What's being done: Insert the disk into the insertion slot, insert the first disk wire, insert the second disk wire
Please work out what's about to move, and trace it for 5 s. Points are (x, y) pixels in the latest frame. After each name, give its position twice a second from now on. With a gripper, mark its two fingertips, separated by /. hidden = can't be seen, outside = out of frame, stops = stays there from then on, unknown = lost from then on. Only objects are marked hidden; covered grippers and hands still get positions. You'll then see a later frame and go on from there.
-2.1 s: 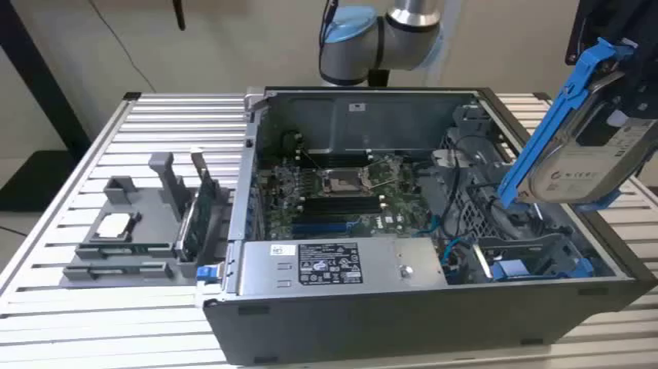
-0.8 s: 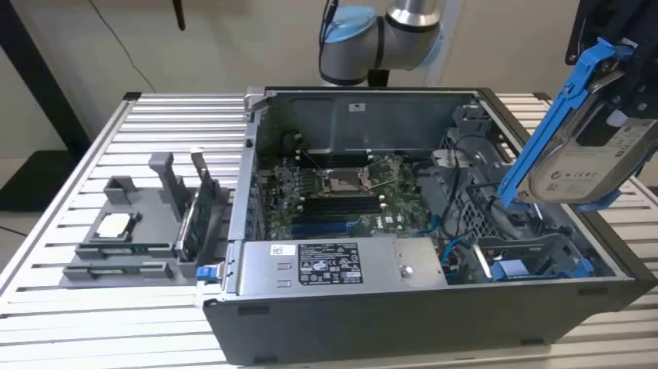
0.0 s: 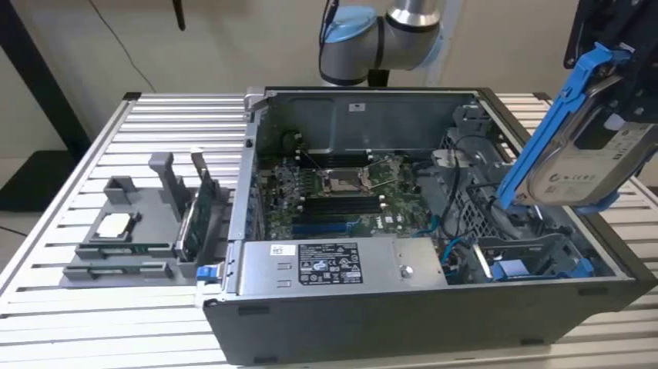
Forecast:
hard disk in blue caddy: (592, 138) (590, 143) (587, 147) (586, 149) (584, 152) (583, 155) (581, 158) (578, 163) (574, 168) (572, 171) (570, 174)
gripper: (568, 130)/(584, 146) (566, 135)/(582, 151) (564, 139)/(580, 155) (564, 140)/(580, 156) (563, 141)/(579, 157) (562, 144)/(577, 160) (558, 149)/(574, 166) (555, 154)/(570, 171) (552, 159)/(567, 175) (550, 162)/(564, 179) (548, 165)/(561, 182)

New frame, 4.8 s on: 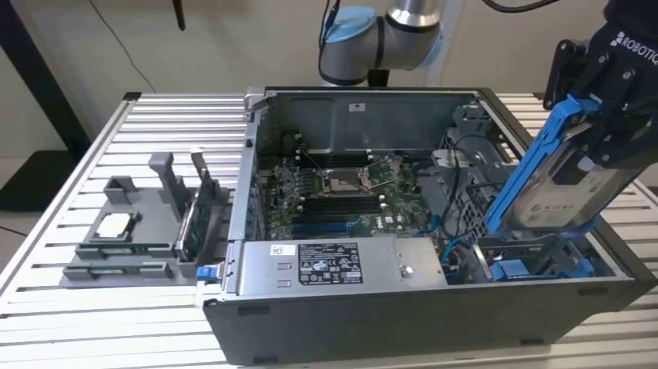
hard disk in blue caddy: (571, 173) (570, 175) (570, 175) (568, 177) (566, 179) (564, 181) (562, 183) (561, 183) (560, 186) (558, 189) (557, 193)
gripper: (548, 164)/(562, 181) (547, 166)/(561, 183) (547, 166)/(561, 183) (546, 166)/(560, 183) (543, 169)/(557, 185) (541, 172)/(554, 188) (540, 173)/(554, 189) (540, 173)/(554, 190) (539, 175)/(552, 191) (537, 179)/(550, 195) (536, 182)/(549, 198)

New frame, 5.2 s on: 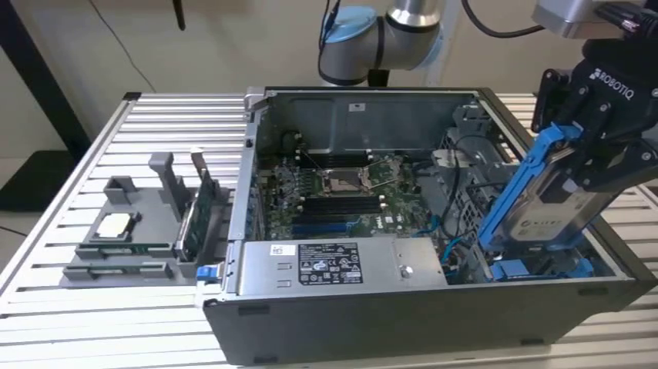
hard disk in blue caddy: (556, 195) (555, 199) (553, 204) (552, 208) (550, 212) (547, 218) (543, 225) (540, 232) (534, 241) (518, 265) (515, 270)
gripper: (537, 183)/(550, 199) (539, 186)/(552, 202) (538, 190)/(551, 206) (537, 193)/(549, 210) (534, 199)/(546, 215) (530, 204)/(542, 221) (527, 210)/(538, 226) (526, 211)/(537, 227) (525, 209)/(538, 228) (525, 206)/(541, 228) (529, 201)/(544, 223)

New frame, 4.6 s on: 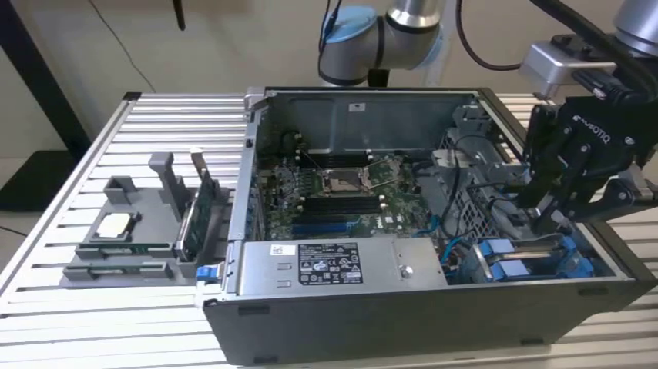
gripper: (526, 205)/(541, 227) (529, 200)/(545, 222) (528, 195)/(543, 216) (524, 187)/(539, 208) (517, 178)/(531, 197) (513, 174)/(526, 194) (509, 172)/(521, 192) (507, 173)/(515, 187) (507, 174)/(513, 185) stops

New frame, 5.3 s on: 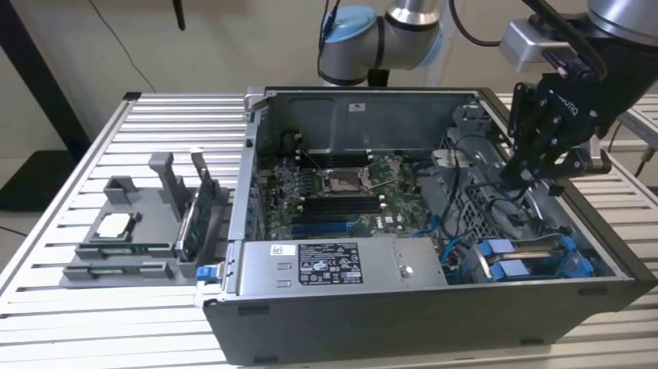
black disk wire: (485, 184) (486, 186) (488, 188) (490, 190) (491, 192) (493, 194) (495, 196) stops
gripper: (509, 179)/(512, 185) (510, 182)/(514, 189) (512, 186)/(516, 193) (516, 191)/(519, 197) (519, 195)/(523, 201) (523, 200)/(527, 206) (526, 204)/(531, 210) (529, 208)/(534, 214) (532, 212)/(536, 218) (533, 216)/(538, 222) (533, 221)/(538, 227)

